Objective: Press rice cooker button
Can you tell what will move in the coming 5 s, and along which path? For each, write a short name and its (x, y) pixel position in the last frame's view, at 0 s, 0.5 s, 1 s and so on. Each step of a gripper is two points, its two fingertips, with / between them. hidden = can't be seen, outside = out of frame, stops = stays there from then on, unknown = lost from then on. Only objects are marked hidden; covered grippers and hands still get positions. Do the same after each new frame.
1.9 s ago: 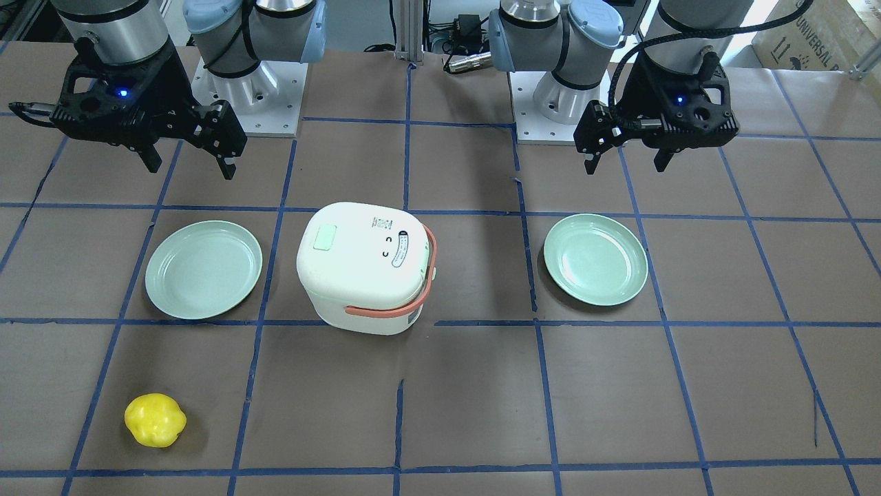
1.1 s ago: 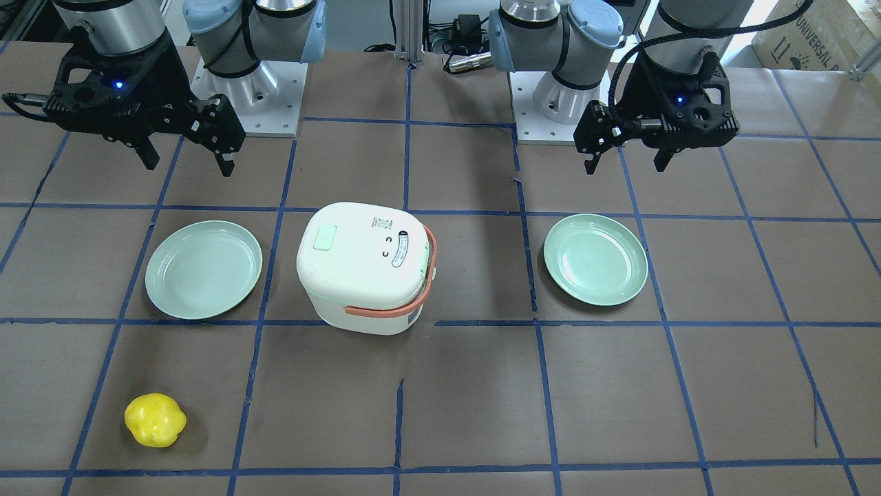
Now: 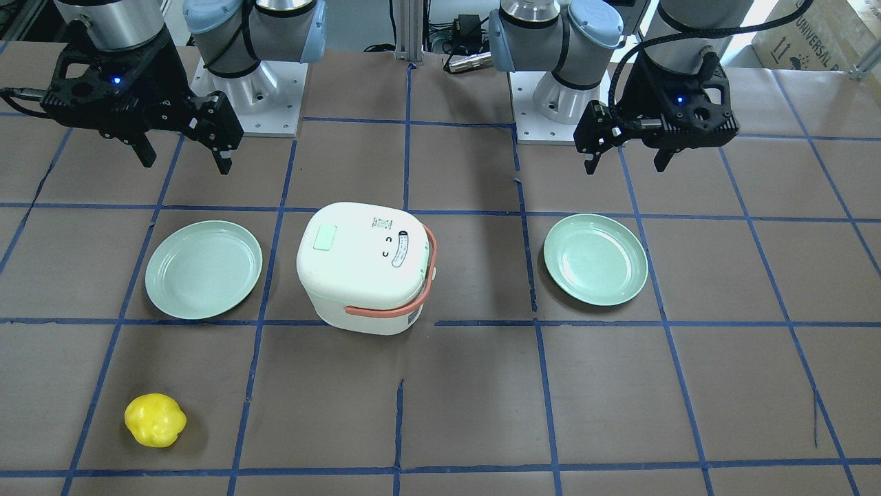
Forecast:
robot's right gripper: (224, 171)/(152, 165) (224, 168)/(157, 164) (220, 176)/(207, 175) (252, 186)/(252, 186) (284, 200)/(284, 200) (298, 211)/(298, 211) (301, 217)/(301, 217) (310, 228)/(310, 229) (315, 235)/(315, 235) (324, 237)/(324, 237) (325, 240)/(325, 240)

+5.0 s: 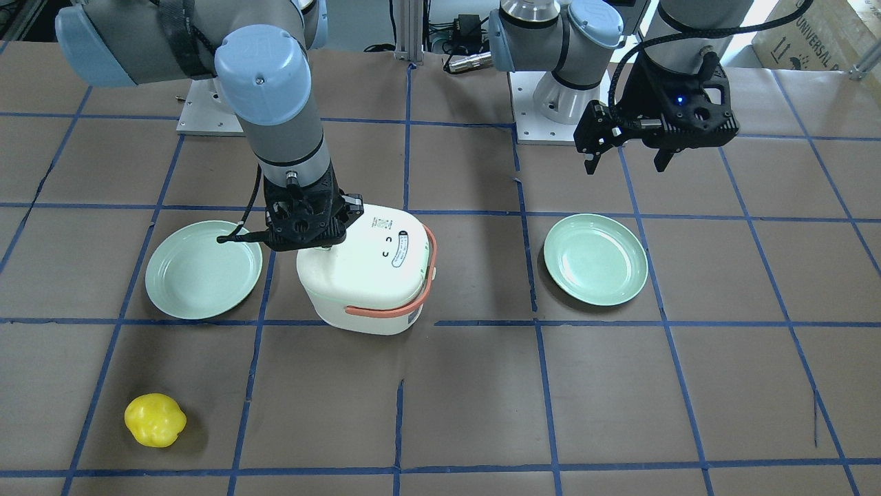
robot's right gripper: (325, 240)/(325, 240) (326, 243)/(326, 244) (325, 243)/(325, 244) (324, 243)/(324, 243) (324, 244)/(323, 244) (323, 245)/(323, 245) (320, 240)/(320, 240) (305, 209)/(304, 209) (275, 181)/(252, 182) (251, 184)/(184, 183) (230, 193)/(159, 189)

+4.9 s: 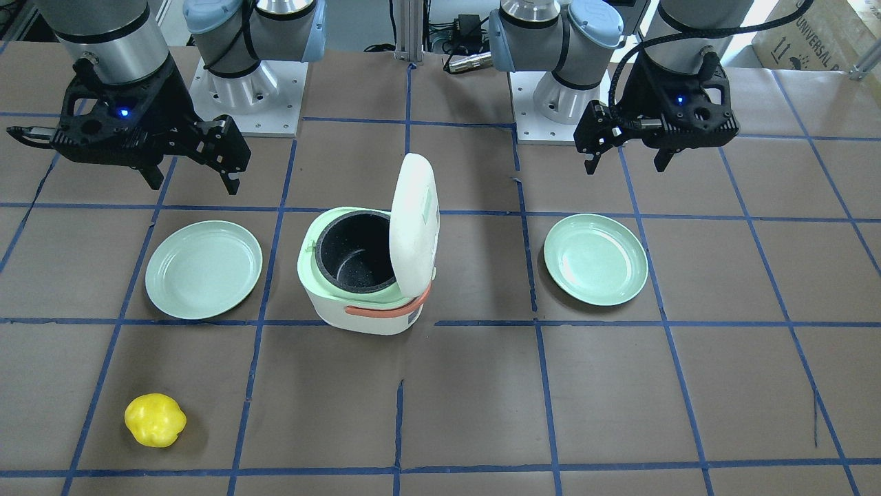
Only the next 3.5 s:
robot's right gripper: (232, 190)/(161, 187) (217, 197)/(147, 192) (208, 194)/(137, 187) (215, 188)/(143, 182) (224, 190)/(153, 185) stops

